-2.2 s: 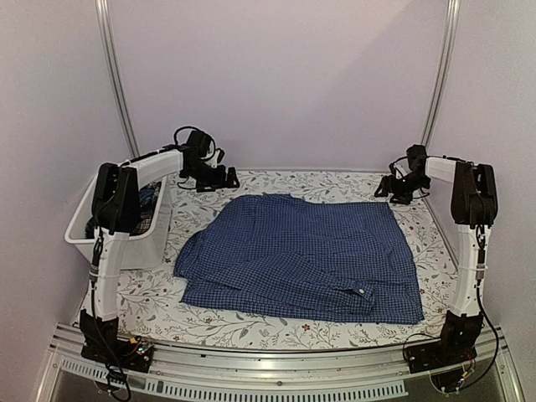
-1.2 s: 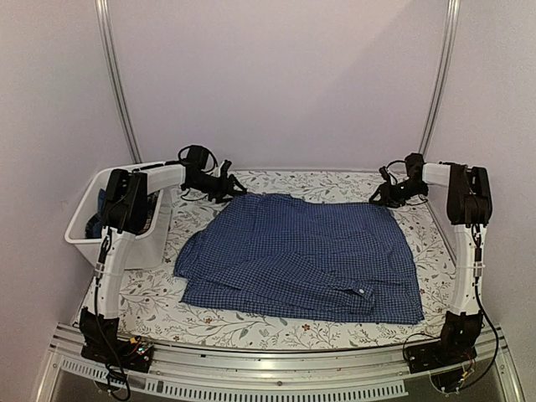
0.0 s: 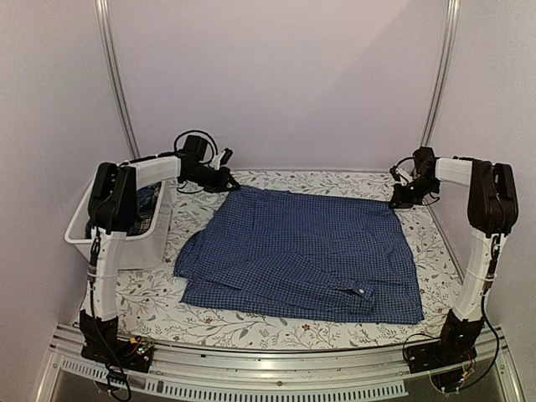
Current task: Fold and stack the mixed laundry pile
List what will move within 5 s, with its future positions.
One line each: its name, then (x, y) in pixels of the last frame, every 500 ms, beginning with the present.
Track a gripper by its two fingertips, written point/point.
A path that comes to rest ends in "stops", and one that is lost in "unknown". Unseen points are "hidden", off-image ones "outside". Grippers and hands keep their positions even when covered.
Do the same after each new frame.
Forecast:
blue checked shirt: (301, 256) (301, 267) stops
robot's left gripper: (239, 188)/(239, 188) (224, 211)/(224, 211) (217, 221)/(217, 221) (199, 224)/(213, 233) (205, 222)/(216, 221) (208, 240)/(219, 237) (216, 236)/(218, 235) (222, 219)/(222, 219) (211, 229)/(219, 225) (238, 181)/(249, 178) (284, 220)/(298, 224)
robot's right gripper: (389, 207)/(389, 207) (401, 235)/(402, 235) (410, 240)/(410, 240) (400, 232)/(419, 235) (390, 233)/(405, 237) (390, 243)/(406, 247) (393, 245)/(405, 248) (400, 246)/(401, 246) (391, 233)/(405, 236) (379, 216)/(391, 219) (375, 218)/(387, 222)

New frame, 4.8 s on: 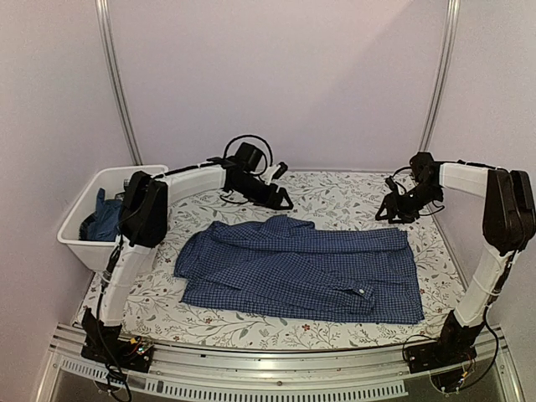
blue checked shirt: (301, 271) (301, 271) (302, 260) (303, 260) (303, 265) (303, 271) (303, 271) (303, 271) (303, 268) (302, 262) (301, 260)
robot's left gripper: (277, 204)/(291, 206) (288, 218)/(290, 219) (280, 177)/(280, 177) (277, 236)/(277, 236) (260, 247)/(269, 260) (225, 198)/(242, 203) (221, 197)/(239, 200) (222, 196)/(242, 200) (231, 182)/(254, 185) (251, 170)/(271, 172) (238, 145)/(256, 153)
robot's right gripper: (376, 218)/(388, 222) (373, 219)/(385, 222) (366, 218)/(377, 223) (334, 198)/(343, 204) (327, 203)/(337, 209) (296, 228)/(307, 233) (299, 223)/(310, 226) (296, 228)/(305, 230) (291, 203)/(291, 203) (287, 139)/(287, 139) (285, 126)/(285, 126)

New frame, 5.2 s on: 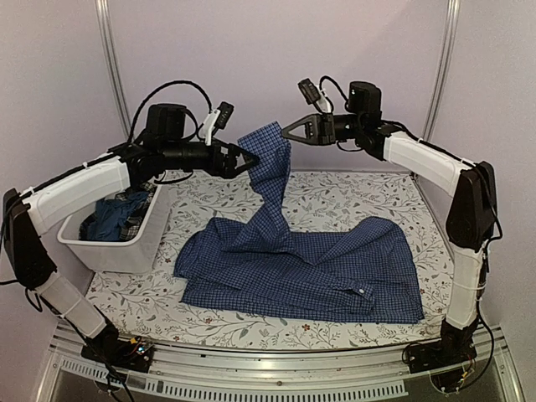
robot's left gripper: (241, 153)/(259, 160) (256, 168)/(256, 168) (245, 158)/(245, 158) (251, 164)/(251, 164) (248, 161)/(248, 160) (180, 135)/(202, 118) (211, 166)/(234, 189) (215, 178)/(229, 219) (241, 160)/(251, 189) (240, 131)/(240, 131) (259, 94)/(259, 94)
robot's right gripper: (281, 136)/(281, 136) (269, 149)/(267, 149) (285, 158)/(295, 157) (246, 183)/(261, 168) (251, 170)/(251, 170) (275, 158)/(275, 158) (271, 157)/(271, 157) (273, 163)/(272, 163) (267, 172)/(267, 172) (276, 170)/(272, 168) (356, 169)/(366, 168)

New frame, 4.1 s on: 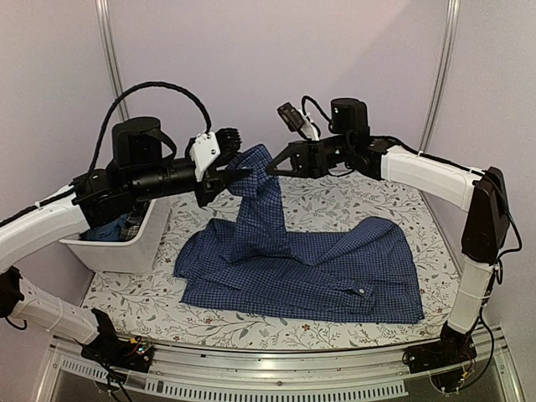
blue checked shirt: (300, 260) (300, 258) (300, 256) (300, 254) (299, 252) (299, 250) (300, 242) (301, 246) (302, 252) (303, 259) (303, 259)
robot's left gripper: (247, 158)/(252, 171) (239, 111)/(239, 111) (263, 100)/(263, 100) (268, 116)/(268, 116) (266, 115)/(266, 115) (254, 98)/(254, 98) (258, 66)/(258, 66) (277, 101)/(277, 102) (272, 87)/(280, 93) (201, 132)/(213, 131) (221, 191)/(233, 188)
robot's right gripper: (267, 172)/(267, 172) (295, 163)/(297, 161) (360, 179)/(370, 178) (365, 218)/(378, 215) (368, 222)/(376, 219) (371, 212)/(371, 212) (389, 184)/(389, 184) (386, 189)/(386, 189) (386, 194)/(386, 195) stops

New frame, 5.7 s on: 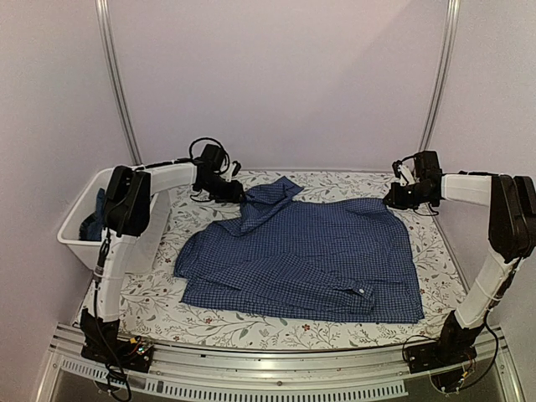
robot's left gripper: (235, 201)/(245, 201) (242, 201)/(243, 201) (238, 173)/(238, 173) (246, 152)/(246, 152) (248, 173)/(248, 173) (248, 149)/(249, 150) (228, 156)/(242, 162) (219, 170)/(229, 169) (235, 195)/(245, 196) (238, 185)/(238, 185) (234, 171)/(234, 171)
robot's right gripper: (384, 201)/(384, 201) (384, 201)/(384, 201) (384, 202)/(384, 202) (393, 200)/(393, 200) (392, 209)/(392, 209) stops

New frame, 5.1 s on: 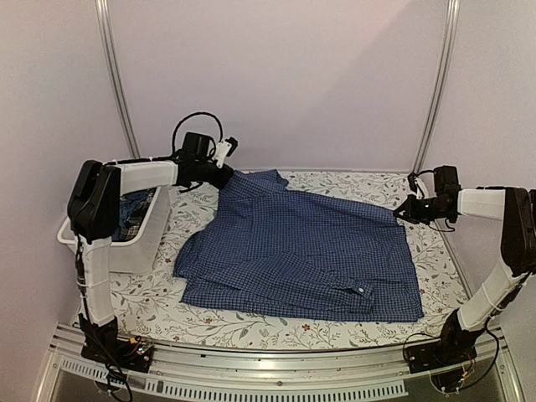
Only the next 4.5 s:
blue checked shirt: (298, 255) (299, 259) (299, 264) stops
robot's left gripper: (232, 174)/(232, 174) (225, 196)/(225, 196) (224, 230)/(224, 230) (217, 219)/(225, 228) (228, 208)/(236, 216) (236, 205)/(244, 214) (234, 189)/(246, 195) (223, 178)/(234, 177) (241, 194)/(252, 195) (251, 198)/(251, 198)
robot's right gripper: (395, 213)/(395, 213) (399, 223)/(400, 223) (400, 235)/(400, 235) (399, 220)/(411, 226) (381, 220)/(391, 224) (378, 246)/(385, 248) (384, 257)/(392, 259) (383, 243)/(393, 246) (383, 240)/(393, 243) (384, 237)/(394, 241)

